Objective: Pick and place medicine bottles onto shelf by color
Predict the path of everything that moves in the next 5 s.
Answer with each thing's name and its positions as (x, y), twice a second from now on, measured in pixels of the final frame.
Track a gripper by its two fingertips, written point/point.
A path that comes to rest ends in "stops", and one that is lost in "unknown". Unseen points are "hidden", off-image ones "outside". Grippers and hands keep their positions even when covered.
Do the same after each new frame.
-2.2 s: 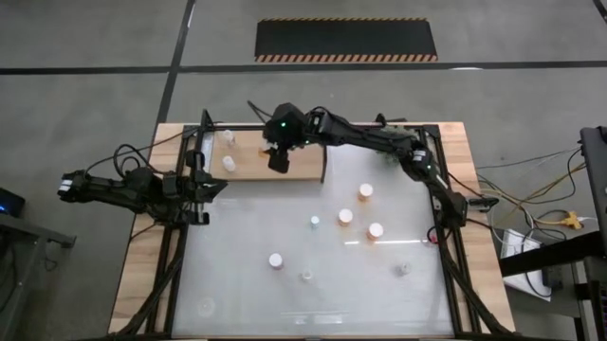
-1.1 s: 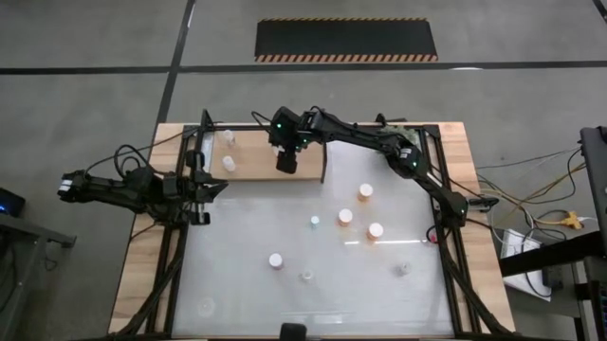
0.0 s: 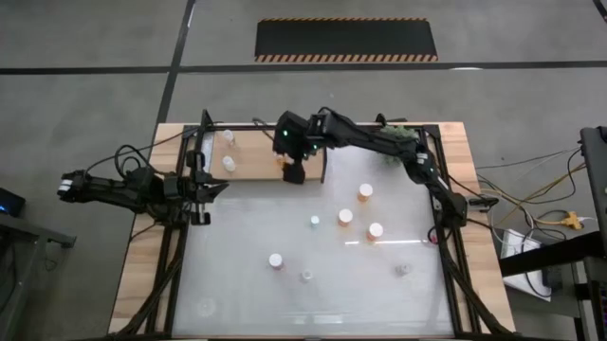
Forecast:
robot's left gripper: (236, 185)/(236, 186) (239, 188)/(239, 189) (255, 196)/(254, 196) (288, 225)/(288, 226) (287, 252)/(288, 253) (270, 255)/(275, 271) (273, 250)/(276, 270) (276, 254)/(278, 268) (279, 258)/(281, 268) (278, 215)/(278, 226) (273, 162)/(273, 172)
robot's right gripper: (283, 168)/(285, 153) (303, 219)/(303, 204) (323, 246)/(322, 230) (342, 241)/(340, 225) (351, 238)/(348, 222) stops

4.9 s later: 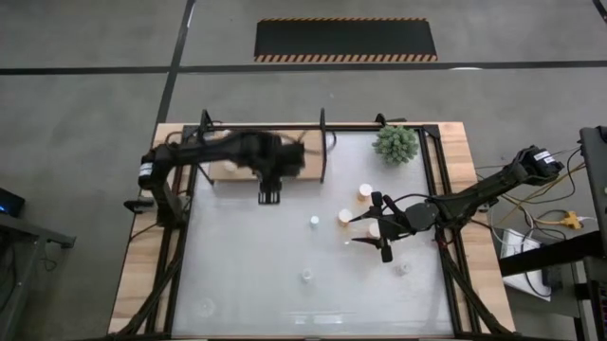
robot's left gripper: (275, 171)/(275, 181) (264, 135)/(266, 144) (254, 132)/(260, 138) (255, 133)/(258, 140) (254, 131)/(255, 139) (255, 127)/(257, 139) (273, 145)/(276, 158) (298, 213)/(297, 230) (305, 253)/(304, 269) (311, 268)/(310, 284) (309, 266)/(308, 281)

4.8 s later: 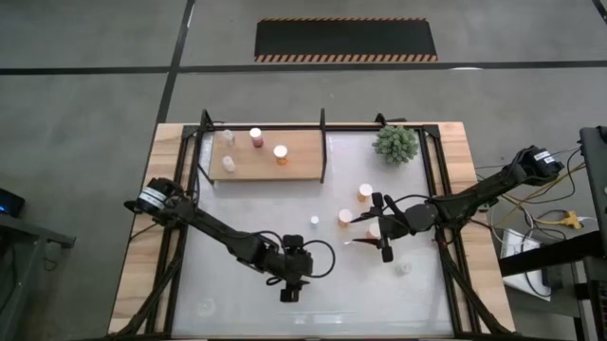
robot's left gripper: (309, 267)/(308, 282) (308, 267)/(307, 280) (307, 269)/(307, 277) (283, 202)/(287, 210) (253, 162)/(260, 165) (251, 157)/(257, 159) (248, 162)/(255, 163) (249, 162)/(256, 163) (247, 161)/(259, 163) (251, 153)/(262, 158) (279, 181)/(285, 194)

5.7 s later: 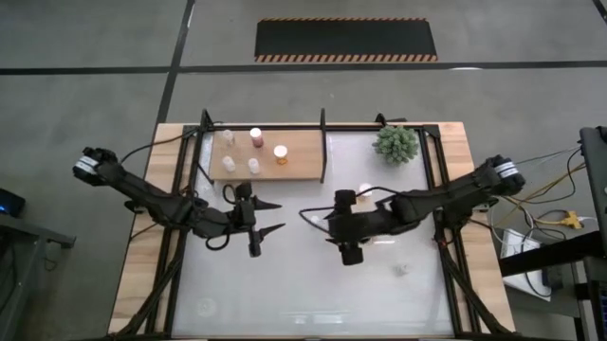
robot's left gripper: (281, 206)/(284, 222) (275, 200)/(278, 216) (263, 195)/(266, 211) (258, 193)/(260, 209) (257, 192)/(259, 208) (256, 192)/(259, 208) (256, 191)/(259, 207) (256, 190)/(259, 206) (256, 190)/(259, 207) (258, 193)/(261, 209) (259, 195)/(261, 211)
robot's right gripper: (325, 239)/(324, 220) (318, 236)/(316, 215) (313, 228)/(311, 210) (312, 227)/(310, 213) (310, 224)/(309, 216) (306, 221)/(305, 215) (288, 178)/(288, 172) (293, 172)/(292, 167) (298, 175)/(298, 175) (314, 220)/(316, 216) (314, 223)/(322, 210)

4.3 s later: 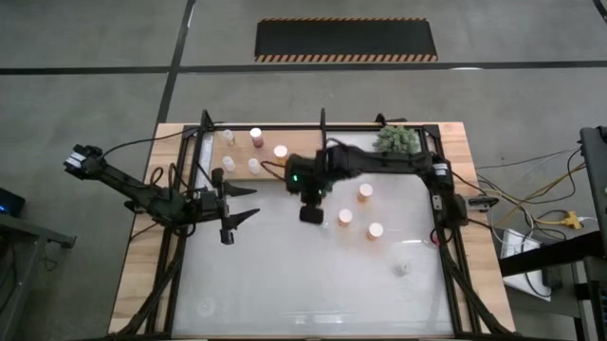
small pale teal bottle: (322, 221) hidden hidden hidden hidden hidden hidden hidden (305, 242) (301, 236) (297, 230)
robot's left gripper: (257, 191)/(259, 208) (259, 195)/(262, 211) (259, 194)/(261, 210) (259, 194)/(261, 210) (259, 194)/(261, 210) (260, 196)/(262, 212) (282, 222)/(284, 237) (292, 229)/(294, 243) (302, 235)/(304, 248) (301, 241)/(301, 245) (300, 228)/(301, 234)
robot's right gripper: (303, 200)/(303, 200) (316, 220)/(323, 209) (313, 226)/(320, 214) (313, 230)/(319, 219) (310, 230)/(312, 226) (307, 229)/(307, 226) (304, 233)/(304, 230) (314, 235)/(314, 235) (316, 237)/(316, 237) (318, 238)/(318, 238) (309, 224)/(309, 224)

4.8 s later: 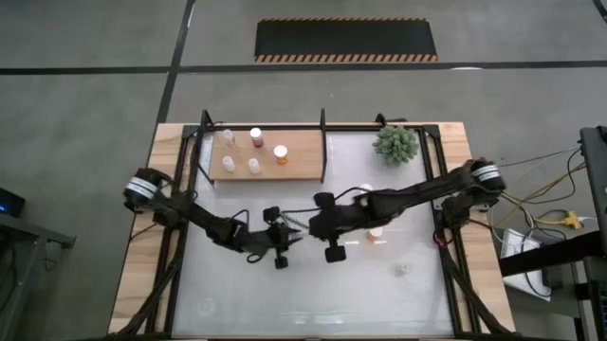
robot's left gripper: (301, 234)/(301, 238) (296, 228)/(297, 233) (298, 227)/(300, 232) (298, 227)/(299, 232) (298, 228)/(298, 233) (297, 226)/(299, 235) (291, 221)/(293, 234) (276, 209)/(279, 223) (271, 201)/(274, 214) (265, 195)/(269, 209) (265, 195)/(269, 209)
robot's right gripper: (308, 232)/(308, 232) (317, 225)/(316, 219) (306, 240)/(302, 219) (301, 238)/(298, 222) (300, 233)/(298, 225) (300, 233)/(298, 226) (309, 224)/(308, 217) (302, 172)/(302, 166) (301, 147)/(302, 142) (298, 163)/(297, 158) (299, 167)/(299, 161)

